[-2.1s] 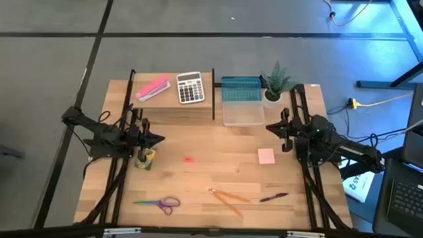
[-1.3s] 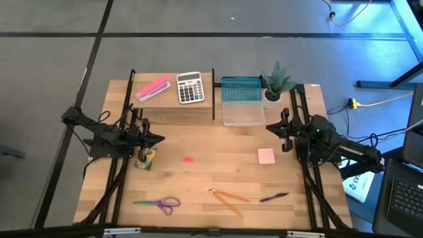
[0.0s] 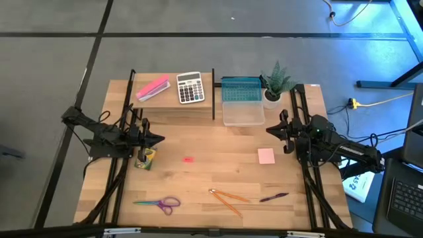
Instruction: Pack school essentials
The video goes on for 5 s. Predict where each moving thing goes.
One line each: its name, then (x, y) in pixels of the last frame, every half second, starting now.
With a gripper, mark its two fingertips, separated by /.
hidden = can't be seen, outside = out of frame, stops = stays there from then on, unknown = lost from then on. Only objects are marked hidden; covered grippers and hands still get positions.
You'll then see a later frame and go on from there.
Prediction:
robot's left gripper: (165, 139)/(165, 139) (159, 130)/(159, 130) (159, 126)/(159, 126) (166, 142)/(166, 142) (171, 150)/(171, 150) (173, 155)/(173, 155) (173, 155)/(173, 155) (174, 150)/(175, 152) (180, 146)/(181, 151) (181, 153)/(182, 157) (182, 152)/(183, 156)
robot's right gripper: (266, 131)/(266, 129) (267, 130)/(267, 129) (274, 122)/(274, 121) (271, 120)/(271, 118) (267, 123)/(267, 122) (267, 124)/(267, 123) (267, 124)/(267, 123) (267, 124)/(267, 123) (267, 124)/(267, 123) (267, 124)/(267, 123) (268, 130)/(268, 129)

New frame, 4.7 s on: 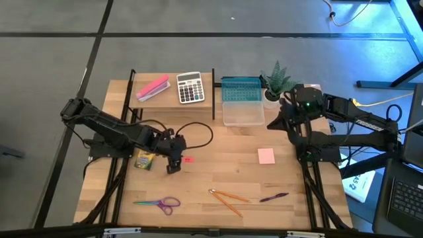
robot's left gripper: (182, 152)/(183, 157) (182, 151)/(183, 155) (183, 148)/(185, 152) (184, 151)/(186, 158) (186, 155)/(188, 163) (187, 156)/(189, 165) (187, 157)/(188, 165) (187, 157)/(188, 165) (188, 161)/(188, 165) (188, 162)/(188, 164) (192, 161)/(192, 164)

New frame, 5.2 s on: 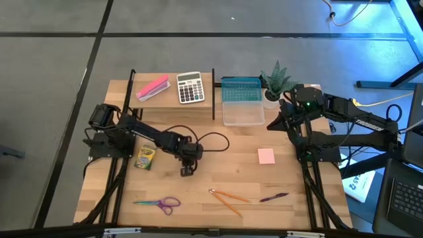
pink eraser: hidden hidden hidden hidden hidden hidden hidden hidden hidden (195, 159) (212, 143)
teal and clear pencil case: (243, 102) (243, 102) (243, 102) (243, 102) (242, 104) (242, 110) (242, 118) (242, 128) (243, 137) stops
pink sticky note pad: (266, 156) (266, 156) (266, 156) (266, 156) (266, 156) (266, 156) (266, 156) (268, 160) (271, 166) stops
robot's left gripper: (193, 160)/(193, 163) (193, 160)/(193, 162) (193, 160)/(194, 162) (193, 159)/(194, 162) (193, 159)/(194, 162) (193, 159)/(194, 162) (193, 159)/(194, 162) (193, 159)/(194, 162) (193, 159)/(194, 162) (195, 157)/(195, 160) (211, 142)/(212, 145)
robot's right gripper: (267, 129)/(267, 128) (263, 126)/(263, 125) (253, 124)/(253, 123) (250, 120)/(251, 119) (249, 123)/(249, 122) (247, 130)/(247, 129) (246, 141)/(246, 139) (247, 152)/(247, 151) (249, 162)/(249, 161) (244, 160)/(244, 159) (249, 140)/(249, 139)

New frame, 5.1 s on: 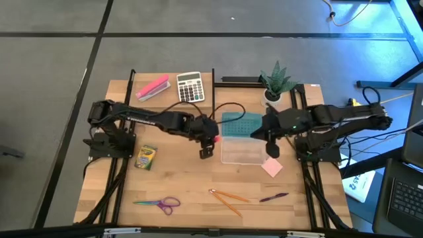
pink eraser: (215, 139) (228, 143) stops
robot's left gripper: (215, 140)/(216, 142) (229, 142)/(230, 145) (230, 146)/(230, 148) (229, 143)/(230, 146) (229, 143)/(229, 146) (229, 142)/(230, 147) (222, 139)/(223, 144) (193, 140)/(196, 144) (174, 161)/(176, 166) (170, 181)/(170, 187) (172, 192)/(171, 198)

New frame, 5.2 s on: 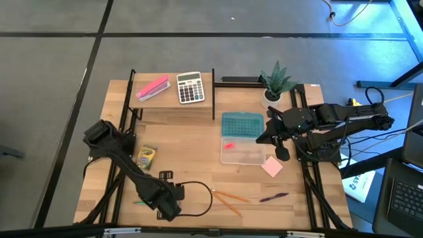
purple-handled scissors: (161, 204) (161, 204) (161, 204) (161, 204) (161, 204) (161, 204) (163, 202) (168, 196) (177, 185) (192, 168) (213, 155)
robot's left gripper: (172, 193)/(171, 198) (174, 195)/(174, 201) (171, 195)/(171, 200) (169, 194)/(170, 199) (170, 195)/(170, 198) (171, 196)/(172, 196) (172, 196)/(172, 196) (176, 191)/(176, 191) (184, 181)/(184, 181) (198, 163)/(198, 163) (220, 146)/(220, 147)
robot's right gripper: (257, 143)/(257, 141) (257, 143)/(257, 141) (257, 143)/(257, 141) (257, 143)/(257, 141) (257, 143)/(257, 141) (257, 143)/(257, 141) (257, 143)/(257, 141) (257, 143)/(257, 141) (257, 143)/(257, 141) (259, 143)/(259, 142) (267, 144)/(267, 143)

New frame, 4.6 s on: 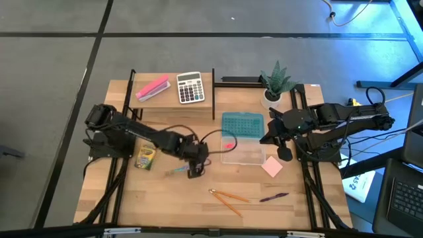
pink eraser: (229, 145) (229, 145) (229, 145) (229, 145) (229, 145) (228, 147) (227, 153) (226, 157) (226, 157) (226, 157) hidden
teal and clear pencil case: (243, 139) (243, 139) (243, 139) (243, 139) (243, 139) (242, 140) (241, 145) (240, 149) stops
purple-handled scissors: (195, 165) (217, 152) (221, 149) (221, 149) (221, 149) (221, 148) (221, 148) (221, 147) (222, 147) (229, 149) (237, 154)
robot's left gripper: (202, 159)/(202, 159) (223, 144)/(223, 144) (226, 140)/(226, 140) (226, 140)/(226, 140) (226, 140)/(226, 140) (226, 139)/(226, 139) (226, 139)/(226, 139) (226, 138)/(226, 139) (226, 138)/(226, 139) (234, 138)/(234, 138) (243, 146)/(243, 146)
robot's right gripper: (261, 143)/(260, 142) (267, 144)/(267, 143) (266, 144)/(267, 143) (257, 144)/(258, 143) (252, 152)/(252, 151) (252, 163)/(252, 162) (254, 171)/(254, 170) (252, 174)/(252, 173) (251, 165)/(251, 164) (256, 149)/(256, 148) (263, 141)/(263, 139)

